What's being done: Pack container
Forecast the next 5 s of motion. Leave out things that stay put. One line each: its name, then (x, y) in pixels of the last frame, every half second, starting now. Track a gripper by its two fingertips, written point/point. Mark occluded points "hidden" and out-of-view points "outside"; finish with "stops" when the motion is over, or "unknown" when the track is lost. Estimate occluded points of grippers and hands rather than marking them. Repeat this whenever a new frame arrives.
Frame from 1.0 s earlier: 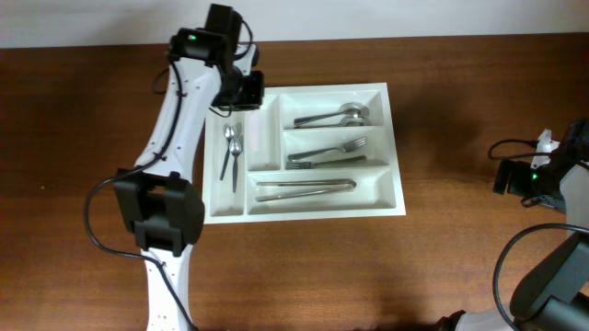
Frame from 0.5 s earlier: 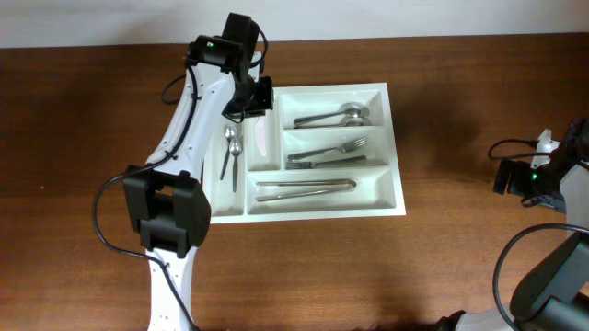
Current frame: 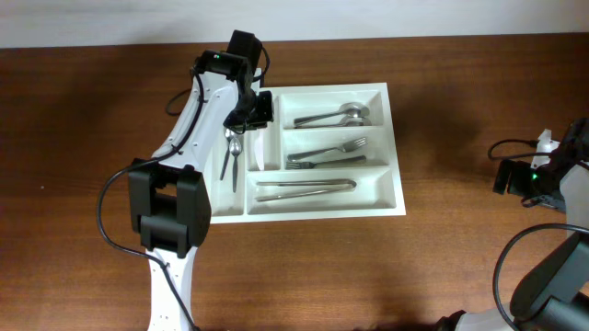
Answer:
robot's left gripper: (258, 127)/(265, 126) (247, 127)/(274, 125) (212, 89)/(260, 92) (198, 107)/(257, 115) (138, 212)/(206, 216) (139, 263)/(200, 268) (182, 209)/(235, 213) (178, 206)/(225, 203) (134, 209)/(184, 199) (146, 211)/(196, 208) (147, 210)/(198, 209)

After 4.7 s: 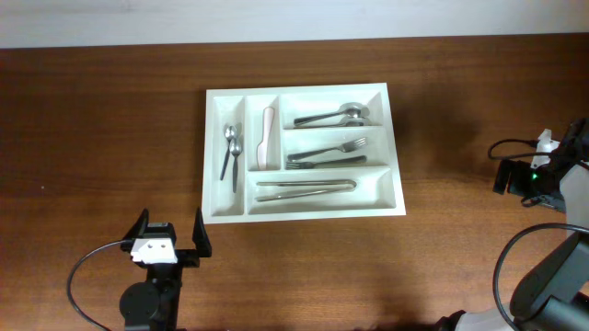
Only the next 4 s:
robot's right gripper: (497, 184)/(542, 198) (497, 184)/(542, 198) (497, 184)/(542, 198) (497, 184)/(542, 198) (508, 158)/(553, 175) (463, 147)/(518, 155) (447, 181)/(505, 181) (428, 190)/(481, 189) (415, 201)/(463, 200)

